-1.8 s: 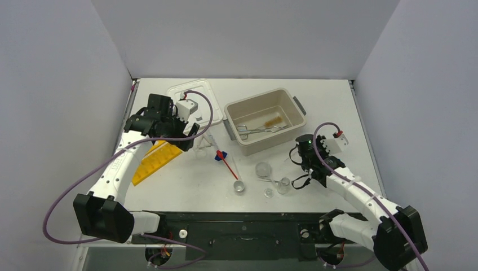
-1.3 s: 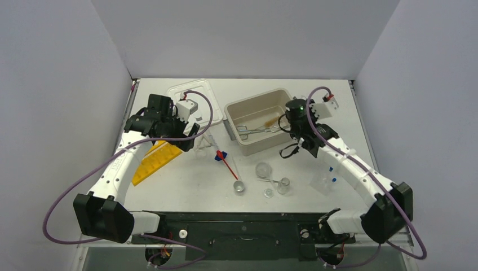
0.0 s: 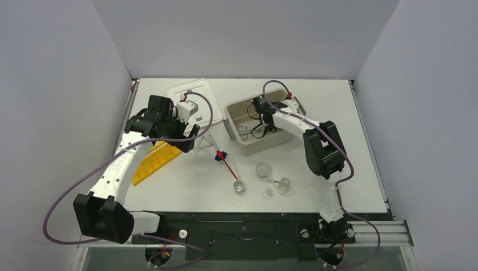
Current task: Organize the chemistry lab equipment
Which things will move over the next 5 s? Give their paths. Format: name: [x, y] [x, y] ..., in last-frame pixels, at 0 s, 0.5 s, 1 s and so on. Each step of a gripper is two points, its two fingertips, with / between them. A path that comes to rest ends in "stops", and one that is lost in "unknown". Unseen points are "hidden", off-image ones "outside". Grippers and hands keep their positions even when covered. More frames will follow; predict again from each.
beige plastic bin: [264, 121] [269, 123] [274, 126] stops
robot's right gripper: [267, 121]/[270, 125] [272, 110]/[278, 116] [291, 136]/[297, 139] [287, 132]/[293, 137] [257, 139]/[266, 139] [257, 175]/[266, 172] [259, 187]/[265, 185] [260, 185]/[268, 183] [260, 180]/[267, 178] [258, 182]/[266, 180] [257, 185]/[265, 182]

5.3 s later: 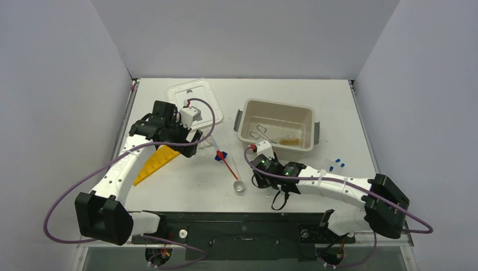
tiny glass beaker: [268, 193] hidden hidden hidden hidden hidden hidden hidden hidden [264, 218] [264, 218]
robot's right gripper: [260, 181]/[268, 177] [264, 185]/[272, 182] [262, 180]/[270, 177] [258, 182]/[266, 180] [250, 182]/[256, 180] [254, 178]/[262, 176] [256, 183]/[264, 180] [253, 180]/[256, 179] [252, 183]/[257, 181] [254, 184]/[254, 184] [248, 153]/[248, 153]

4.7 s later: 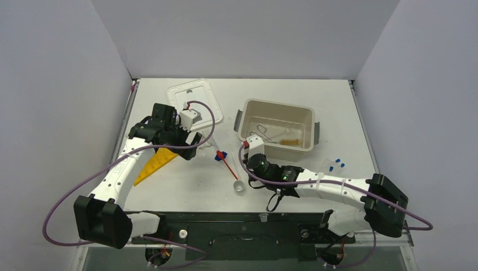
robot's right gripper: [247, 170]/[247, 170] [267, 131]/[267, 131] [280, 128]/[286, 128] [274, 158]/[285, 158] [279, 185]/[289, 185] [282, 184]/[288, 185] [285, 181]/[285, 182] [288, 144]/[288, 144] [299, 135]/[300, 135] [290, 141]/[294, 141] [276, 136]/[287, 137]

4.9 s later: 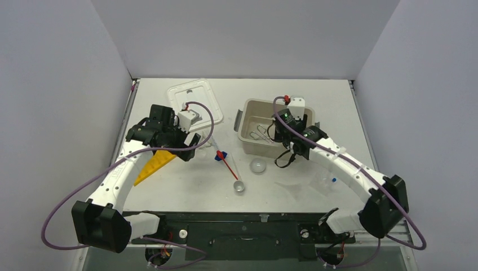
robot's right gripper: [280, 135]/[291, 137] [258, 187]/[270, 184] [254, 214]/[265, 211] [257, 220]/[267, 218] [261, 221]/[266, 221] [259, 219]/[263, 218] [281, 144]/[284, 145] [285, 129]/[288, 130] [283, 135]/[286, 135] [280, 124]/[293, 128] [292, 159]/[306, 165]

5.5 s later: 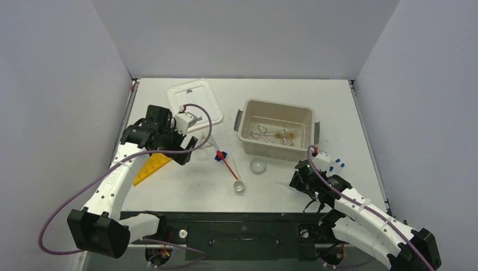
clear plastic funnel: [294, 182] hidden hidden [279, 139] [278, 137] [279, 136] [279, 136] [279, 136] [279, 136] hidden hidden
white evaporating dish: [258, 166] [258, 166] [258, 166] [258, 166] [258, 166] [258, 166] [258, 166] [257, 166] [255, 166] [262, 144] [281, 131]
robot's right gripper: [291, 185]/[301, 190] [289, 181]/[289, 181] [279, 146]/[279, 146] [277, 141]/[285, 143] [263, 146]/[274, 147] [261, 176]/[271, 177] [258, 174]/[267, 174] [259, 171]/[263, 172] [259, 172]/[259, 172] [271, 136]/[271, 136] [285, 140]/[285, 140]

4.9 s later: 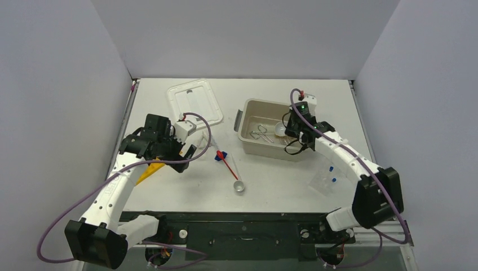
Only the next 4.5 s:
white evaporating dish: [282, 130] [278, 137] hidden [275, 138] [275, 138] [275, 138] [275, 138] [275, 138] [275, 138] hidden
small crucible cup: [239, 186] [239, 186] [239, 186] hidden hidden [246, 160] hidden hidden hidden hidden
robot's left gripper: [171, 154]/[188, 167] [170, 154]/[187, 166] [167, 150]/[185, 162] [164, 148]/[184, 159] [164, 148]/[183, 160] [164, 149]/[183, 161] [165, 149]/[184, 162] [166, 151]/[184, 163] [166, 152]/[184, 164] [160, 152]/[180, 162]
robot's right gripper: [286, 133]/[286, 133] [281, 139]/[285, 140] [260, 126]/[272, 127] [242, 188]/[250, 184] [240, 192]/[244, 189] [246, 181]/[246, 181] [275, 123]/[275, 123] [283, 137]/[283, 137] [274, 128]/[283, 129] [220, 132]/[231, 129]

